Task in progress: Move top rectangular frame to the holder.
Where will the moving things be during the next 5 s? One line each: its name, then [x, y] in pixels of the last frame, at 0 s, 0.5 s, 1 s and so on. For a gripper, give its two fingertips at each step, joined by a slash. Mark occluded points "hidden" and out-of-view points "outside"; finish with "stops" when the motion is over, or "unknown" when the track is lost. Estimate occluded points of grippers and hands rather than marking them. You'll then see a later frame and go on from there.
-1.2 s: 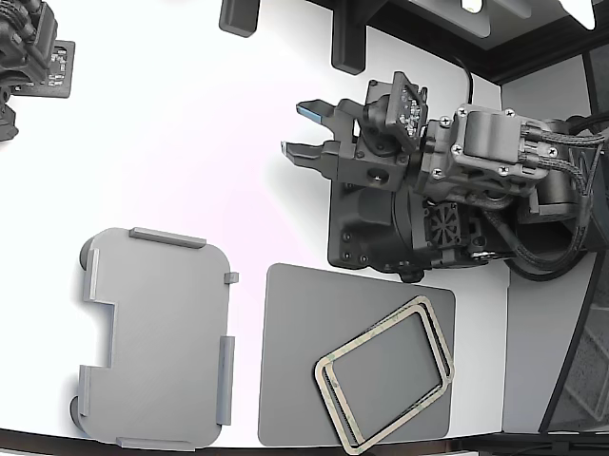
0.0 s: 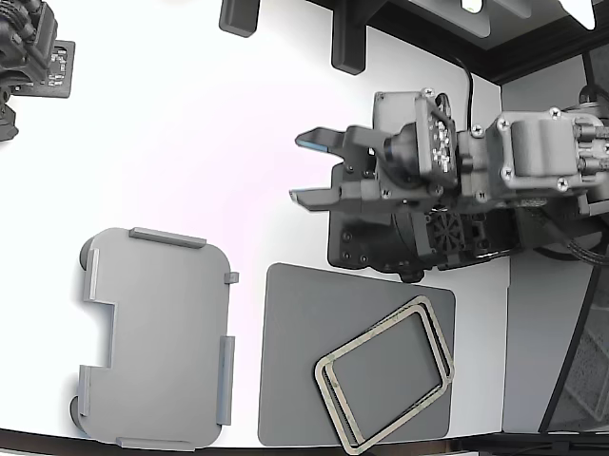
beige rectangular frame: [383, 375] [383, 375] [383, 375] [383, 375] [383, 375] [383, 375] [383, 375] [384, 375] [384, 374] [387, 390] [313, 400]
black robot gripper: [296, 141]/[290, 196] [332, 267]/[325, 287] [383, 382]/[368, 356] [369, 375]/[357, 347] [355, 367]/[345, 338] [347, 362]/[339, 341] [344, 355]/[337, 344] [342, 351]/[337, 344] [342, 349]/[338, 343] [352, 351]/[348, 346] [316, 348]/[314, 347]

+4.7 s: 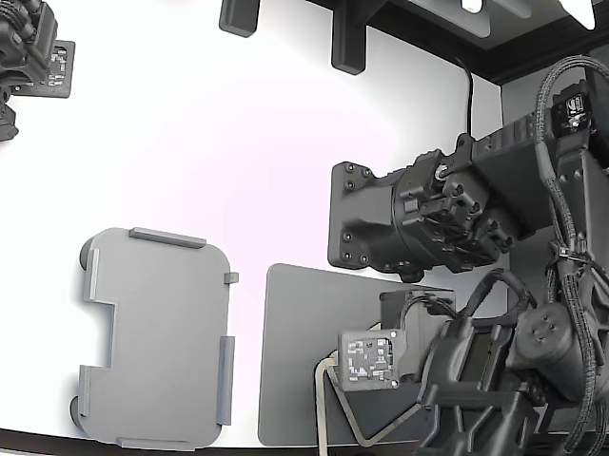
beige rectangular frame: [381, 408] [268, 394] [173, 365] [166, 354] [162, 346] [161, 343] stops
black robot gripper: [356, 356]/[353, 352] [289, 342]/[288, 343] [227, 322]/[226, 326] [216, 308]/[216, 312] [210, 299]/[210, 304] [210, 298]/[210, 302] [211, 294]/[211, 299] [211, 296]/[211, 301] [207, 295]/[208, 305] [238, 221]/[219, 240] [263, 166]/[239, 193]

